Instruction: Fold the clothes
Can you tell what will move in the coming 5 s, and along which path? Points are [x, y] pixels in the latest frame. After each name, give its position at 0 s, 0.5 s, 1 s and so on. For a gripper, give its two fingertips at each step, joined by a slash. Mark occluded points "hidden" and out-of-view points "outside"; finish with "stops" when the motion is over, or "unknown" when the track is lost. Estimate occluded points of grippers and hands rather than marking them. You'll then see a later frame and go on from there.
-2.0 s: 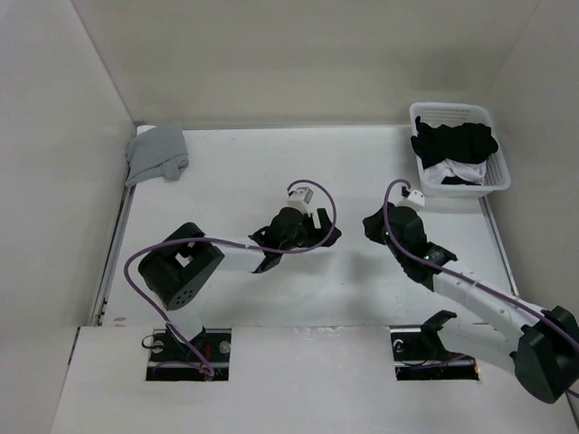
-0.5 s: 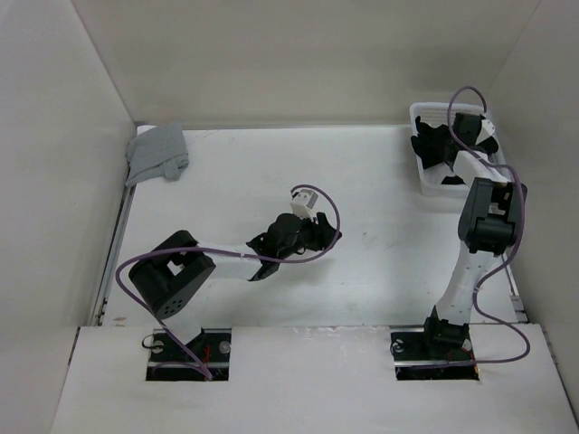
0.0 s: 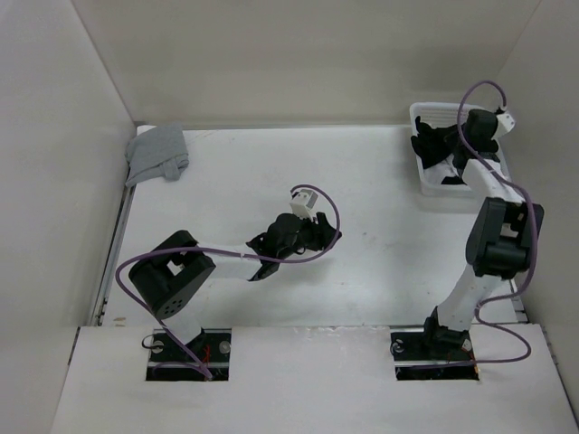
black tank top: [450, 143] [406, 143] [372, 186] [338, 229] [308, 268] [312, 239] [312, 226] [312, 216] stops
robot's left gripper: [328, 229]/[341, 233] [299, 205]/[312, 204] [230, 210]/[243, 200] [238, 238]/[256, 231] [248, 240]/[253, 238] [243, 247]/[251, 244] [239, 261]/[253, 257] [246, 262]/[259, 258] [256, 255]/[264, 253] [254, 261]/[263, 259] [258, 261]/[260, 260]
robot's right gripper: [454, 136]/[454, 136] [409, 89]/[409, 89] [284, 268]/[295, 264] [345, 243]/[358, 246] [348, 242]/[348, 242] [341, 177]/[350, 181] [331, 221]/[335, 222] [332, 188]/[340, 191] [334, 210]/[342, 213] [343, 223]/[352, 227] [343, 236]/[352, 239]

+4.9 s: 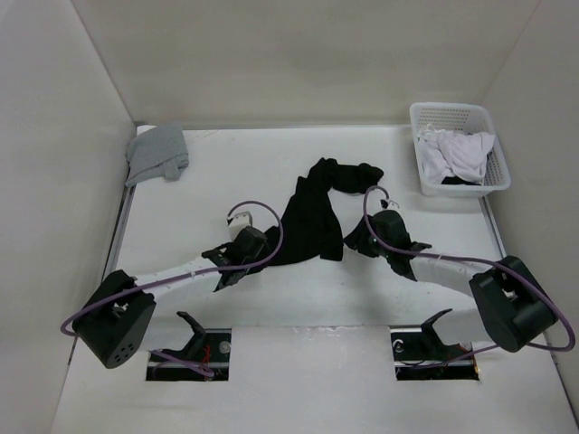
black tank top: [312, 215] [315, 210] [313, 210] [307, 221] [302, 232] [301, 232] [301, 232] [301, 232] [303, 226] [288, 198] [280, 211]
robot's left gripper: [258, 261]/[260, 260] [254, 241]/[257, 241] [249, 235]/[251, 234] [235, 213]/[237, 213] [223, 226]/[225, 225] [228, 229]/[230, 228] [229, 228]/[231, 227] [229, 229]/[231, 227] [230, 226]/[232, 225] [193, 137]/[195, 136] [168, 99]/[170, 97]
robot's right gripper: [344, 239]/[352, 243] [336, 259]/[343, 261] [343, 251]/[343, 251] [324, 267]/[331, 266] [338, 293]/[348, 293] [322, 284]/[329, 285] [325, 293]/[333, 294] [325, 293]/[330, 293] [330, 292]/[330, 292] [410, 179]/[410, 179] [395, 114]/[395, 114]

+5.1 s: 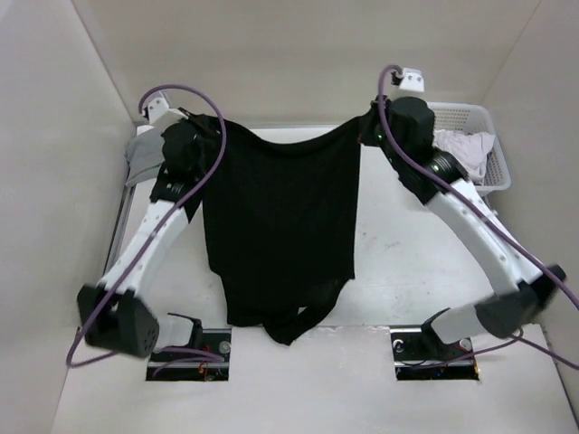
black tank top: [279, 217] [289, 94] [288, 143] [276, 229] [276, 233] [276, 214] [276, 203] [276, 203] [276, 203] [276, 203] [276, 214]
robot's left gripper: [202, 115]/[204, 114] [176, 57]/[178, 55] [208, 157]/[209, 156] [194, 240]/[196, 239] [207, 200]/[209, 199] [206, 148]/[208, 145] [211, 185]/[219, 176] [199, 236]/[210, 224] [203, 242]/[210, 233] [205, 233]/[207, 230] [195, 205]/[197, 204]
robot's right gripper: [360, 117]/[360, 117] [377, 30]/[377, 30] [362, 171]/[362, 171] [348, 301]/[348, 301] [353, 222]/[353, 222] [344, 156]/[344, 156] [344, 187]/[344, 187] [338, 241]/[347, 244] [336, 238]/[342, 241] [337, 240]/[337, 240] [340, 233]/[340, 233]

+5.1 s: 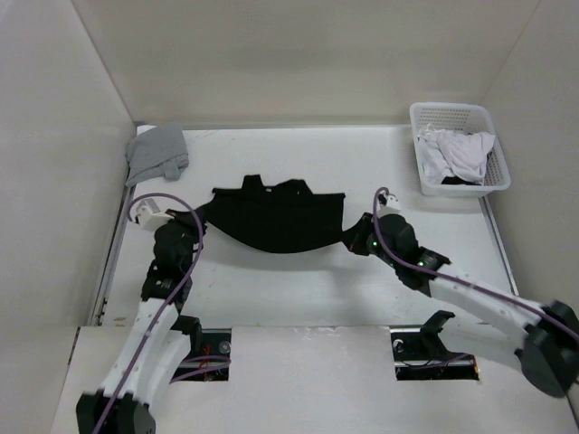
black tank top: [276, 216] [271, 254] [283, 255] [284, 245] [286, 244] [287, 249] [288, 250] [292, 250] [304, 249] [278, 246] [270, 246]
robot's left gripper: [198, 210]/[199, 208] [172, 196]/[173, 194] [213, 210]/[215, 208] [212, 198]/[213, 196] [207, 233]/[208, 232] [201, 255]/[208, 246] [256, 256]/[266, 251] [254, 236]/[262, 231] [253, 230]/[261, 225] [210, 218]/[218, 212] [232, 227]/[241, 221]
robot's right gripper: [339, 234]/[339, 234] [364, 231]/[364, 231] [354, 218]/[354, 218] [359, 205]/[359, 205] [359, 250]/[359, 250] [357, 260]/[368, 266] [346, 246]/[355, 250] [356, 252]/[356, 252] [344, 236]/[344, 236] [252, 230]/[255, 230] [263, 232]/[263, 232]

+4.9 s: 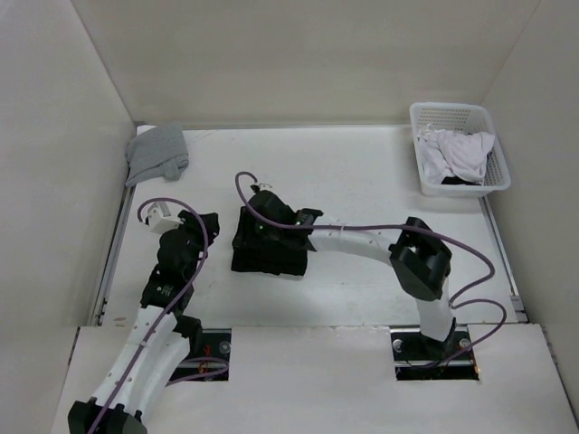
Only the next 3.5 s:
black tank top: [270, 246] [271, 247] [271, 247] [271, 247] [271, 246] [283, 243] [263, 171] [209, 141]
robot's left gripper: [207, 221]/[215, 214] [257, 236]/[268, 232] [240, 260]/[250, 254] [225, 259]/[241, 248] [226, 256]/[246, 245] [259, 238]/[261, 237] [260, 144]/[262, 143] [142, 169]/[149, 151]
robot's right gripper: [235, 241]/[244, 241] [283, 235]/[283, 235] [287, 231]/[287, 231] [283, 221]/[292, 223] [300, 224]/[312, 225] [305, 222]/[318, 223] [329, 217]/[342, 219] [328, 223]/[341, 225]

